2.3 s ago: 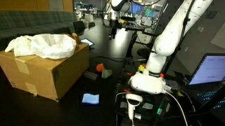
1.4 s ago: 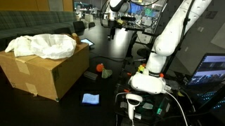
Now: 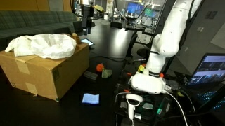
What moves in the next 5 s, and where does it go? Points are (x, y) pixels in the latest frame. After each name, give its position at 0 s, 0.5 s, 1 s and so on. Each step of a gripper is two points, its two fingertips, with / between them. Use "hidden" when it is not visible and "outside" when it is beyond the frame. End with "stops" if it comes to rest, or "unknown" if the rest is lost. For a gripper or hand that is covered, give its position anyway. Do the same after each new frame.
white plastic bag: (53, 46) (53, 46) (53, 46) (53, 47) (54, 48) (56, 46) (60, 45) (69, 40) (77, 35) (92, 35) (98, 40)
gripper: (89, 34)/(86, 35) (77, 37)/(67, 36) (72, 40)/(57, 39) (71, 46)/(56, 47) (70, 50)/(55, 51) (73, 52)/(60, 52) (73, 52)/(64, 53) (74, 49)/(72, 49) (84, 38)/(84, 38) (98, 35)/(98, 35) (104, 41)/(104, 41)

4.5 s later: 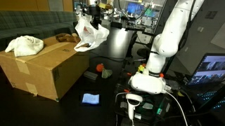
white plastic bag: (91, 34) (98, 40) (98, 47) (99, 51) (101, 55) stops
gripper: (98, 34)/(97, 34) (104, 40)/(104, 40) (106, 48)/(106, 48) (110, 54)/(109, 54) (108, 57)/(107, 57) (108, 58)/(108, 58) (109, 57)/(104, 56) (111, 55)/(104, 55) (109, 57)/(102, 58) (105, 62)/(97, 63) (105, 67)/(97, 68)

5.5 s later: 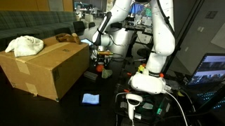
orange plush with green leaves: (103, 70) (103, 70) (104, 70) (104, 70) (104, 70) (105, 71) (106, 67) (107, 62) (108, 56) (104, 47) (95, 40)
gripper: (104, 68)/(96, 69) (104, 68)/(96, 69) (105, 68)/(97, 68) (105, 66)/(97, 66) (104, 67)/(96, 67) (105, 68)/(98, 68) (103, 69)/(101, 69) (104, 68)/(103, 68) (105, 58)/(105, 58) (102, 45)/(101, 46) (89, 39)/(88, 40)

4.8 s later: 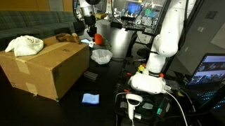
orange plush with green leaves: (101, 41) (86, 39) (72, 41) (65, 45) (58, 48) (61, 57) stops
gripper: (95, 41)/(94, 41) (79, 38)/(78, 38) (65, 41)/(64, 41) (55, 45)/(54, 46) (51, 44)/(46, 44) (51, 39)/(39, 40) (51, 35)/(38, 36) (60, 31)/(49, 33) (70, 34)/(61, 37) (75, 35)/(66, 38) (76, 38)/(68, 40)

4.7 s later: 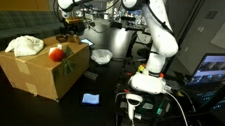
brown plush toy: (69, 38) (70, 38) (72, 38) (73, 38) (83, 39) (94, 43) (100, 49) (105, 55) (102, 62) (100, 65) (99, 65)
white towel: (25, 46) (25, 46) (25, 46) (25, 46) (26, 46) (29, 46) (29, 45) (30, 45) (30, 45) (30, 46) (26, 46)
gripper: (76, 37)/(67, 39) (76, 39)/(69, 41) (75, 40)/(72, 41) (75, 40)/(74, 40) (84, 41)/(83, 41) (95, 45)/(94, 46) (104, 51)/(103, 51) (106, 57)/(105, 57) (103, 64)/(102, 64) (100, 66)/(99, 67) (93, 62)/(92, 62)

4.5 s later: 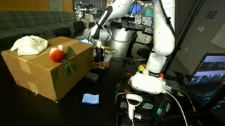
brown plush toy: (100, 65) (99, 65) (97, 66) (96, 66) (96, 69) (95, 71) stops
cardboard box: (50, 67) (47, 67) (45, 67) (43, 67) stops
white towel: (30, 45) (27, 46) (23, 46) (20, 47) stops
gripper: (100, 67)/(99, 67) (93, 62)/(92, 62) (93, 64)/(92, 64) (98, 68)/(96, 68) (101, 68)/(97, 69) (101, 65)/(95, 66) (97, 68)/(90, 70) (98, 74)/(91, 78) (98, 75)/(92, 80) stops

